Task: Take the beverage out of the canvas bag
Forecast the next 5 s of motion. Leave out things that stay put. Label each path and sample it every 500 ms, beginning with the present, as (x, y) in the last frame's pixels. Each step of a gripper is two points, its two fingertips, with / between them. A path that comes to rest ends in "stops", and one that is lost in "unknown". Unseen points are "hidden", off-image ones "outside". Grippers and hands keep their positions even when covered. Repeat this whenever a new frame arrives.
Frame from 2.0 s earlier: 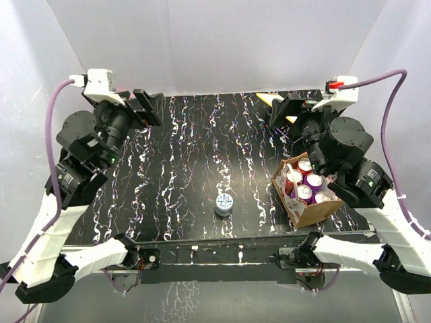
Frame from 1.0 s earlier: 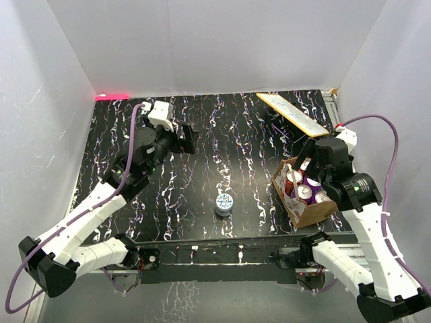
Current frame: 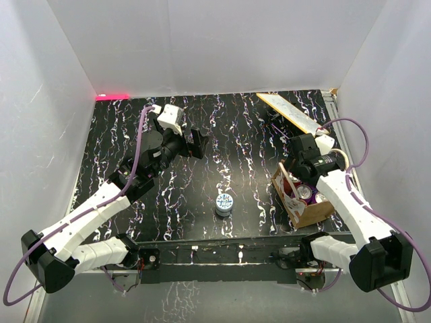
red soda can: (291, 184) (291, 184) (290, 183) (290, 183) (290, 183) (292, 180) (296, 176) (298, 161) (283, 137) (236, 143) (217, 153)
left gripper: (209, 137)/(189, 127) (209, 137)/(189, 127) (209, 137)/(189, 127) (209, 137)/(189, 127) (209, 137)/(189, 127) (209, 137)/(189, 127) (209, 137)/(189, 127) (209, 137)/(188, 127) (202, 134)/(181, 125) (172, 118)/(147, 119) (168, 115)/(142, 117)
right gripper: (285, 172)/(301, 182) (284, 174)/(300, 184) (284, 176)/(299, 184) (284, 177)/(298, 185) (284, 176)/(299, 185) (286, 173)/(300, 183) (292, 168)/(304, 181) (298, 153)/(306, 169) (285, 128)/(292, 144) (235, 135)/(247, 145) (207, 148)/(226, 149)

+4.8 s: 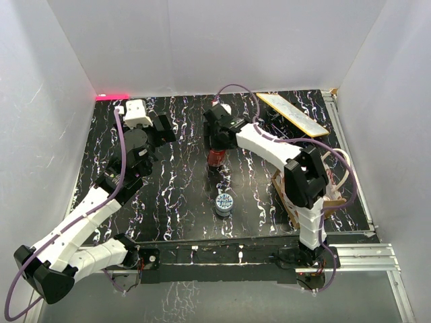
left gripper: (168, 115)/(142, 117) (168, 115)/(142, 117) (168, 115)/(142, 117) (170, 116)/(144, 118) (172, 117)/(146, 118) (172, 118)/(147, 118) (178, 119)/(153, 118) (190, 117)/(164, 115) (193, 119)/(167, 115) (189, 123)/(165, 118) (190, 122)/(165, 118)
right gripper: (207, 148)/(226, 150) (205, 147)/(226, 147) (200, 146)/(228, 144) (234, 151)/(262, 151) (270, 154)/(296, 158) (296, 159)/(318, 166) (294, 166)/(316, 173) (293, 167)/(315, 174) (295, 164)/(317, 170) stops

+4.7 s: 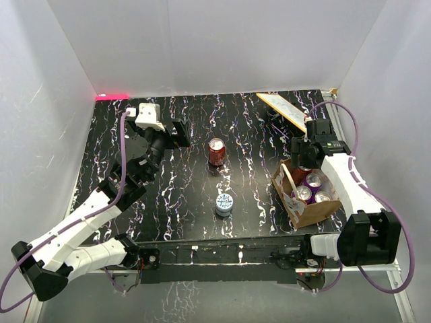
red soda can: (301, 172) (301, 171) (300, 170) (300, 170) (300, 169) (300, 167) (302, 162) (296, 147) (276, 135) (238, 150) (238, 150)
right gripper: (294, 166)/(317, 167) (292, 166)/(314, 167) (290, 166)/(312, 167) (291, 166)/(311, 166) (292, 165)/(310, 166) (292, 162)/(311, 164) (295, 158)/(313, 162) (294, 147)/(310, 149) (279, 134)/(293, 137) (233, 149)/(249, 148) (229, 147)/(247, 147)

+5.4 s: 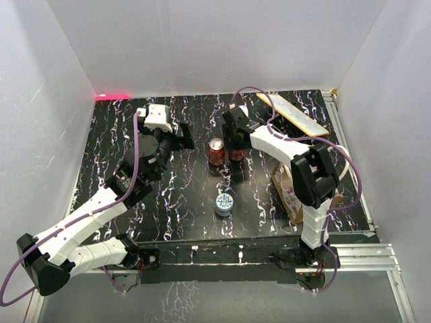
right gripper: (228, 145)/(246, 145) (226, 144)/(247, 144) (225, 144)/(250, 143) (232, 142)/(256, 140) (283, 143)/(307, 147) (298, 161)/(319, 169) (297, 165)/(317, 176) (297, 169)/(318, 180) (298, 171)/(318, 182) (301, 173)/(318, 182) (302, 173)/(318, 183)

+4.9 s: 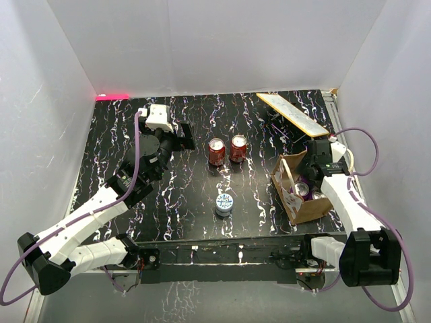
purple soda can: (308, 180) (309, 178) (312, 167) (307, 148) (278, 141) (235, 161) (226, 176) (223, 172) stops
right gripper: (302, 173)/(318, 183) (304, 170)/(318, 183) (306, 160)/(319, 174) (304, 144)/(315, 157) (278, 134)/(288, 145) (233, 153)/(247, 159) (218, 172)/(235, 173) (214, 169)/(232, 169) (210, 169)/(231, 165) (209, 168)/(235, 162) (227, 160)/(252, 159)

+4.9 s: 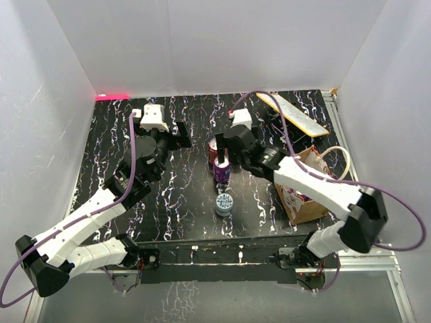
purple soda can: (299, 192) (299, 192) (299, 192) (299, 192) (299, 192) (299, 192) (297, 189) (297, 189) (298, 187) (302, 180) (310, 168)
right gripper: (220, 161)/(246, 159) (269, 152)/(292, 160) (291, 162)/(311, 174) (293, 173)/(311, 186) (292, 178)/(309, 189) (291, 181)/(308, 191) (291, 181)/(306, 190) (291, 182)/(306, 190) (292, 180)/(306, 189) (296, 172)/(311, 184) (303, 162)/(317, 176)

